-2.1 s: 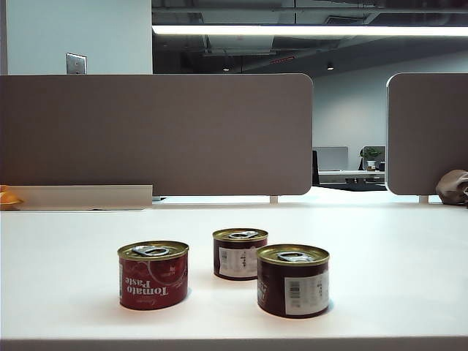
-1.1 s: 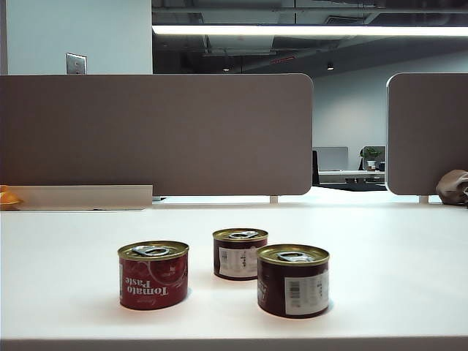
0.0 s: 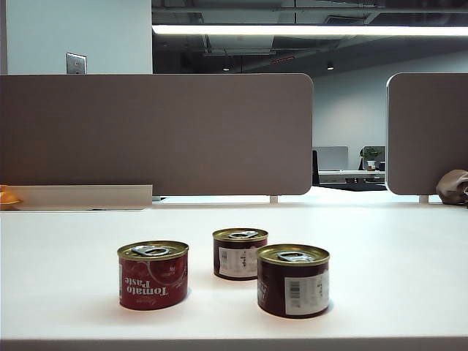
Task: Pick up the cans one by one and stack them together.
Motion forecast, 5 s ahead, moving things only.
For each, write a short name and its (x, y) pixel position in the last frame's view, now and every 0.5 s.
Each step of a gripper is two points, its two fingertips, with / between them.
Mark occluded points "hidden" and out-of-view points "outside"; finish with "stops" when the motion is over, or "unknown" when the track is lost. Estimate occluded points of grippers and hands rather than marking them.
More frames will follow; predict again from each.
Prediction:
dark red can with barcode label: (293, 280) (293, 280) (293, 280) (293, 280) (294, 280) (288, 258) (258, 181) (258, 190) (248, 209) (239, 214) (238, 216)
robot's right gripper: outside (348, 122)/(359, 133) (266, 201)/(300, 196) (273, 237)/(310, 228) (271, 285)/(310, 270) (283, 278)/(309, 267) (240, 173)/(268, 174) (238, 191)/(266, 191) (227, 204)/(256, 205) (219, 206)/(250, 209) (220, 215)/(250, 214)

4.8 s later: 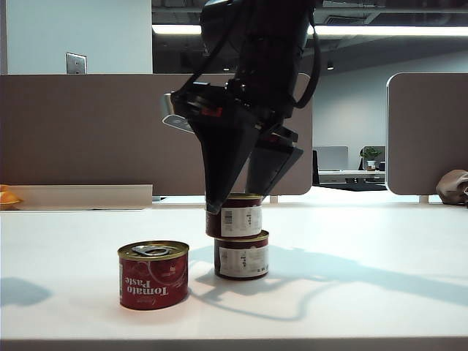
dark red can with barcode label: (234, 216) (245, 216) stops
red tomato paste can: (153, 275) (153, 275) (153, 275) (153, 275) (153, 275) (153, 275) (153, 275) (153, 275) (153, 275) (155, 275) (163, 264)
robot's left gripper: outside outside outside outside/(14, 129) (68, 168)/(105, 175) (111, 226)/(153, 235) (130, 225)/(173, 226) (128, 257)/(171, 263) (141, 259)/(184, 262) (141, 282)/(175, 287) (150, 271)/(179, 277)
robot's right gripper: (213, 214)/(244, 216) (229, 218)/(258, 215) (241, 234)/(287, 228) (256, 131)/(286, 140) outside outside outside stops

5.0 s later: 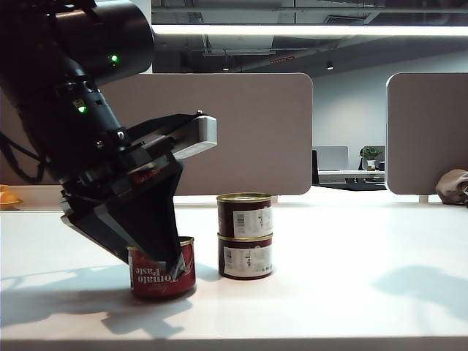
red tomato paste can: (162, 268) (181, 209) (196, 177) (211, 153) (229, 141) (239, 167) (244, 174) (244, 178) stops
robot's left gripper: (150, 272)/(179, 277) (171, 212)/(202, 211) (182, 163)/(213, 157) (188, 156)/(219, 150) (217, 151)/(249, 145) (227, 177)/(259, 174) (232, 181)/(264, 177) (232, 186)/(264, 184) (215, 194)/(253, 196) (206, 126)/(216, 123) outside

